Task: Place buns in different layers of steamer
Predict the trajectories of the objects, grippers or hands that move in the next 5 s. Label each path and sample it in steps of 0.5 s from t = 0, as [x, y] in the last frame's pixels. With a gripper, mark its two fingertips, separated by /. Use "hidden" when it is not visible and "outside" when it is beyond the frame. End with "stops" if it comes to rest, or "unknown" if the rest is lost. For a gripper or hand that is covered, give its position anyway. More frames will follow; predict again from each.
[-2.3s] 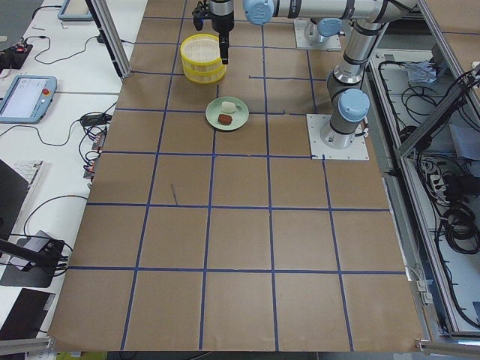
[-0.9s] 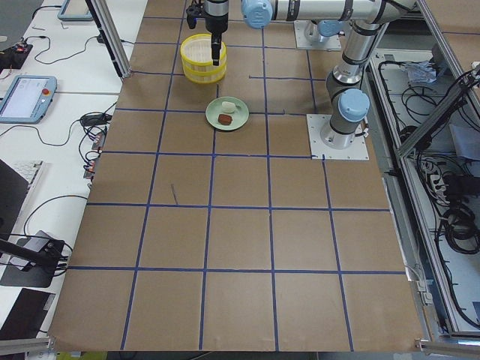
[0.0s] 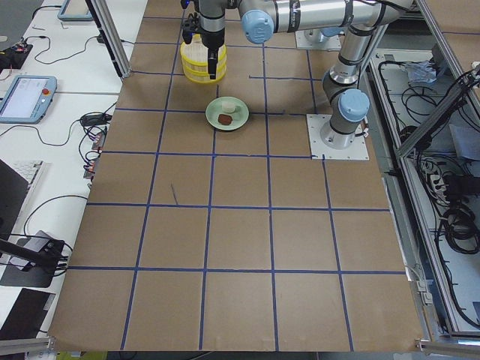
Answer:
white bun: [228, 107] [228, 107] [228, 107] [228, 107] [228, 107] [228, 107] [225, 92] [219, 67] [215, 54] [212, 51] [209, 52]
yellow steamer layer: [203, 54] [203, 54] [202, 48] [201, 38] [206, 15] [211, 1] [213, 1] stops
robot's left gripper: [213, 80]/[215, 64] [218, 90]/[219, 73] [217, 104]/[218, 88] [229, 111]/[227, 96] [230, 109]/[227, 95] [226, 111]/[224, 98] [226, 108]/[226, 104] [216, 76]/[216, 75] [211, 44]/[211, 43] [209, 49]/[209, 48] [207, 53]/[208, 46]
robot's right gripper: [203, 39]/[206, 30] [204, 44]/[206, 36] [205, 39]/[205, 37] [205, 28]/[205, 27] [207, 2]/[207, 1] outside outside stops

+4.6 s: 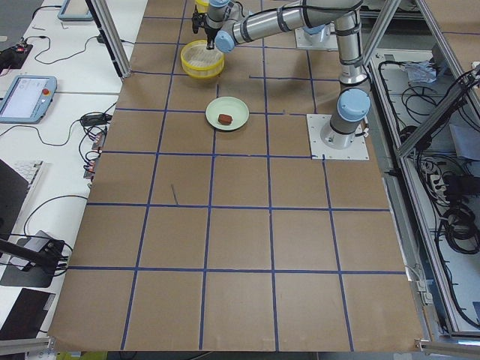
brown bun: [225, 119] [225, 119] [225, 119] [225, 119] [225, 119] [225, 119] [224, 119] [218, 101] [210, 77] [207, 67] [207, 65]
yellow steamer layer: [215, 0] [215, 0] [215, 0] [211, 10] [206, 25] [202, 40] [201, 46] stops
robot's left gripper: [209, 50]/[209, 49] [206, 54]/[207, 44] [200, 58]/[202, 43] [200, 80]/[203, 64] [219, 111]/[220, 96] [223, 122]/[225, 108] [221, 124]/[223, 114] [214, 113]/[215, 111] [206, 82]/[206, 81] [204, 67]/[204, 66] [204, 67]/[204, 66]
robot's right gripper: outside outside outside outside [209, 9]/[210, 8] [207, 28]/[208, 27] [207, 36]/[207, 35] stops

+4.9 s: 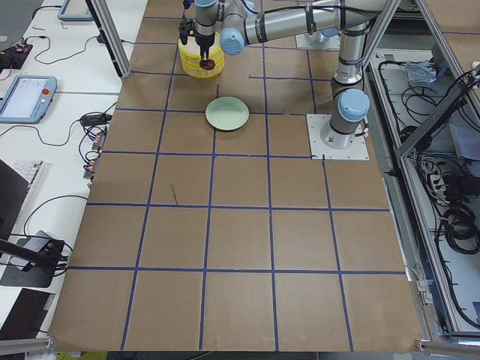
brown bun: [207, 65] [208, 65] [209, 65] [211, 65] [212, 61] [212, 58] [211, 53] [208, 46] [204, 38] [201, 32] [200, 33]
robot's left gripper: [204, 67]/[204, 65] [204, 67]/[204, 66] [204, 69]/[204, 67] [208, 67]/[208, 65] [209, 61]/[209, 60] [209, 59]/[209, 57] [207, 57]/[208, 56] [204, 51]/[204, 50] [200, 39]/[199, 38] [196, 34]/[196, 32] [197, 37]/[193, 25]
robot's right gripper: [207, 36]/[208, 35] [207, 36]/[208, 35] [207, 38]/[208, 37] [207, 38]/[207, 37] [207, 37]/[207, 36] [208, 37]/[208, 36] [206, 37]/[208, 33] [207, 8]/outside outside outside outside

